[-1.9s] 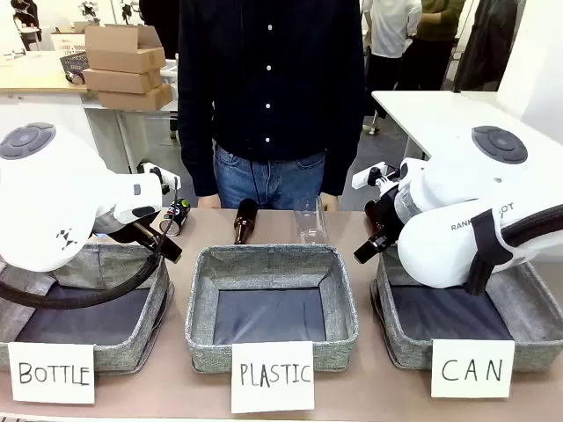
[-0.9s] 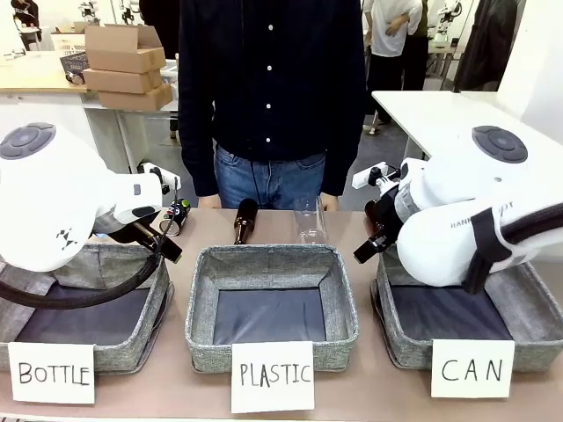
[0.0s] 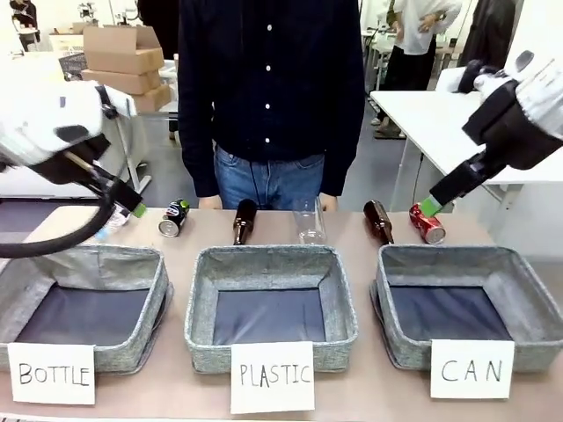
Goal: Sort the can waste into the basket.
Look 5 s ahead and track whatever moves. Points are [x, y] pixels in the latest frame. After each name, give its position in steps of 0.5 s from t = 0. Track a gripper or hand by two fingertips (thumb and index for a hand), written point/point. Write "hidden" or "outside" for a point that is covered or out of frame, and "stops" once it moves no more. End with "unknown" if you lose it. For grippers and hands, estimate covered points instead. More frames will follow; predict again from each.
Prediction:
small plastic bottle with blue cap: [118, 215] [118, 215] [118, 215] [118, 215] [132, 186] [196, 63] hidden [266, 277] [255, 306] [252, 312] [252, 312]
hand on the left: [220, 213]/[211, 222] [189, 205]/[172, 213] [158, 198]/[132, 204] [127, 191]/[92, 194] [150, 185]/[120, 182] [216, 86]/[183, 70] outside [267, 252]/[252, 272] [260, 266]/[250, 286] [241, 205]/[234, 217] [218, 207]/[208, 216]
hand on the right: [322, 211]/[329, 218] [322, 211]/[329, 218] [323, 211]/[330, 218] [323, 211]/[330, 218] [323, 211]/[330, 218] [323, 210]/[330, 217] [325, 210]/[332, 216] [325, 207]/[333, 211] [328, 208]/[337, 210] [324, 209]/[331, 214] [312, 205]/[320, 211]
robot's left gripper: [140, 210]/[105, 189] [140, 177]/[130, 172] [53, 107]/[95, 144] [74, 109]/[110, 151] [60, 104]/[101, 147] stops
robot's right gripper: [458, 193]/[426, 208] [455, 202]/[432, 185] [541, 184]/[553, 125] [535, 191]/[544, 132] [539, 194]/[546, 136] [506, 210]/[465, 188] [519, 212]/[475, 201] [479, 183]/[441, 178] [444, 218]/[412, 209] [446, 211]/[414, 210] [444, 212]/[415, 214]

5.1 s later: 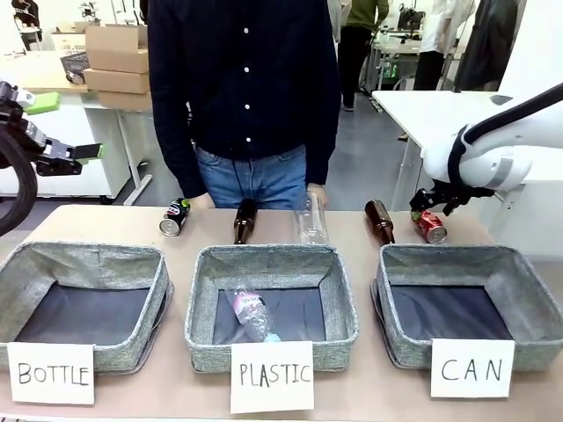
small plastic bottle with blue cap: [252, 312] [252, 312] [252, 312] [252, 312] [252, 312] [252, 312] [252, 312] [252, 312] [249, 312] [238, 313] [238, 313]
crushed red can: [428, 222] [428, 222] [428, 223] [430, 221] [438, 211] [470, 202] [490, 235] [469, 264] [443, 310] [446, 314] [456, 313]
large clear plastic bottle: [311, 225] [311, 225] [311, 225] [311, 225] [305, 187] [281, 37] hidden [275, 92] [275, 293] [278, 307] [278, 307]
hand on the left: [213, 211]/[203, 220] [203, 212]/[194, 220] [215, 212]/[205, 221] [225, 211]/[216, 221] [224, 211]/[216, 220] [221, 210]/[212, 220] [219, 211]/[210, 221] [216, 211]/[207, 220] [211, 210]/[202, 219] [206, 211]/[198, 220] [201, 211]/[191, 220]
hand on the right: [310, 204]/[318, 210] [305, 207]/[312, 214] [310, 205]/[320, 212] [304, 203]/[324, 213] [283, 177]/[322, 176] [258, 50]/[310, 2] outside [256, 81]/[303, 57] [286, 250]/[294, 264] [308, 204]/[319, 209] [307, 207]/[316, 211]
robot's right gripper: [444, 215]/[414, 217] [436, 223]/[411, 225] [427, 227]/[415, 227] [421, 227]/[420, 227] [431, 216]/[419, 217] [467, 204]/[460, 208] [475, 240]/[477, 248] [472, 229]/[474, 242] [474, 225]/[476, 243] [526, 286]/[516, 278] [532, 306]/[520, 282]

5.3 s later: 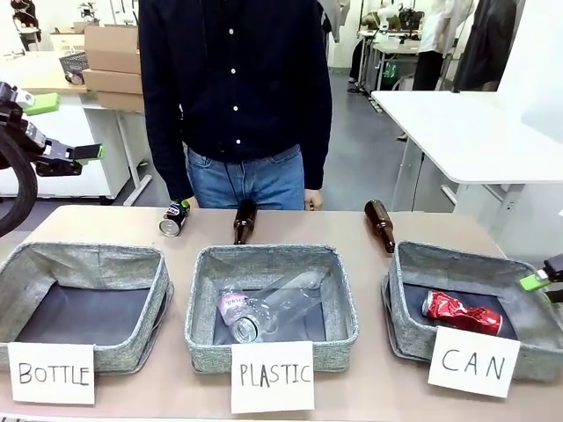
hand on the left: [197, 211]/[187, 220] [200, 211]/[190, 220] [218, 211]/[209, 221] [219, 211]/[210, 221] [220, 211]/[211, 221] [219, 211]/[210, 221] [219, 211]/[210, 221] [218, 211]/[209, 221] [219, 211]/[210, 221] [219, 211]/[210, 221] [238, 141]/[236, 154]
hand on the right: [307, 209]/[314, 213] [310, 209]/[317, 214] [312, 209]/[322, 212] [342, 217]/[360, 216] [365, 223]/[390, 220] outside outside outside outside outside outside
robot's left gripper: [61, 105]/[102, 148] [61, 105]/[102, 148] [61, 105]/[102, 148] [61, 105]/[102, 148] [61, 105]/[102, 148] [61, 105]/[102, 148] [111, 128]/[116, 159] [88, 170]/[56, 181] [101, 161]/[74, 175] [121, 174]/[97, 189] outside
robot's right gripper: [535, 308]/[522, 287] [538, 292]/[532, 271] [560, 229]/outside [540, 223]/outside [548, 223]/outside stops

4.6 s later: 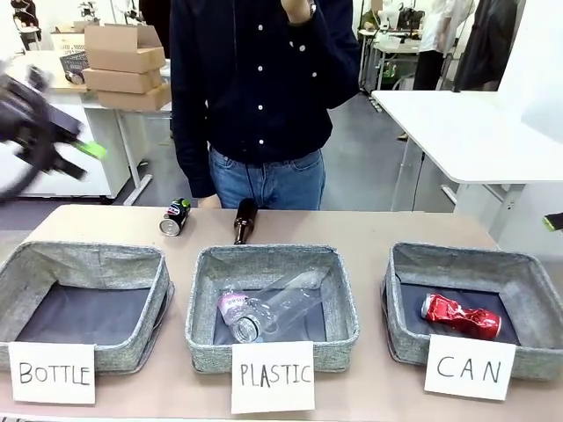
hand on the left: [219, 211]/[210, 221] [242, 123]/[242, 137] outside outside outside [104, 239]/[72, 252] [196, 189]/[184, 200] [206, 201]/[197, 210] [200, 210]/[190, 219] [208, 211]/[199, 219] [222, 206]/[214, 215]
hand on the right: outside outside outside outside outside [316, 209]/[323, 211] [312, 210]/[320, 214] [305, 209]/[313, 211] [302, 208]/[311, 212] [306, 209]/[315, 213] [314, 210]/[322, 215]
robot's left gripper: [98, 155]/[83, 174] outside outside outside outside outside outside outside [177, 197]/[168, 188] [202, 219]/[187, 204] [159, 191]/[130, 180]

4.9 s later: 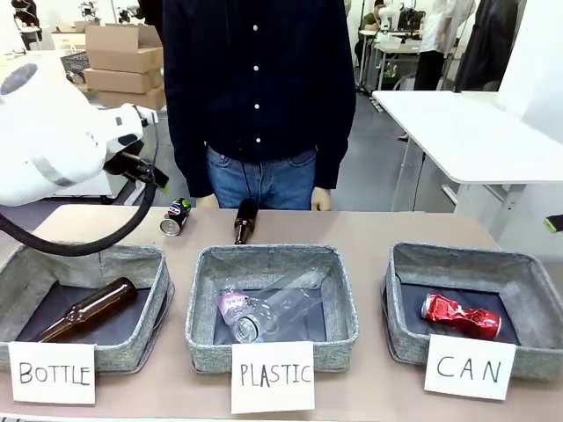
dark brown glass bottle: [245, 222] [245, 222] [252, 211] hidden hidden hidden hidden hidden hidden hidden hidden
black Pepsi can: [174, 217] [174, 217] [174, 217] [175, 217] [175, 217] [174, 215] [169, 208] [152, 184] [145, 188] [151, 233] [307, 243]
hand on the left: [217, 211]/[208, 220] [242, 186]/[234, 197] [264, 203]/[239, 220] [264, 119]/[244, 128] [263, 35]/[249, 37] [263, 1]/[250, 0] stops
robot's left gripper: [171, 192]/[144, 181] [150, 203]/[119, 193] [174, 202]/[145, 195] [192, 219]/[164, 215] [188, 223]/[164, 220] [185, 226]/[169, 223] [179, 220]/[168, 218] [158, 182]/[146, 181] [102, 261]/[105, 251] [94, 268]/[98, 257] [313, 296]/[319, 276]
robot's right gripper: [550, 225]/outside [549, 225]/outside [549, 225]/outside [549, 225]/outside [549, 225]/outside [549, 225]/outside [549, 225]/outside [550, 224]/outside [550, 224]/outside [550, 224]/outside outside

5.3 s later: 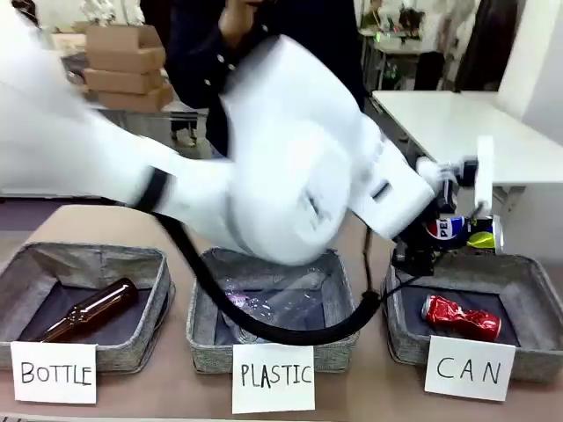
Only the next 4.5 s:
dark brown glass bottle: hidden hidden hidden hidden hidden hidden hidden hidden [176, 122] [107, 306]
black Pepsi can: [461, 235] [457, 263] [454, 292] [450, 320] [449, 326] stops
hand on the left: [264, 1]/[252, 0] [264, 1]/[252, 0] [265, 1]/[252, 0] [266, 2]/[252, 0] [263, 1]/[250, 0] [259, 0]/[247, 0] [254, 3]/[243, 0] [244, 2]/[228, 1] [191, 117]/[163, 117] [129, 296]/[86, 303]
robot's left gripper: [437, 257]/[439, 235] [402, 268]/[405, 251] [443, 294]/[445, 275] [431, 305]/[437, 271] [418, 306]/[424, 262] [337, 275]/[337, 243] [111, 207]/[115, 203] [11, 187]/[24, 200] [42, 201]/[50, 209] [40, 200]/[48, 208]
robot's right gripper: outside outside outside outside outside outside [459, 203]/[466, 166] [445, 205]/[451, 168] stops

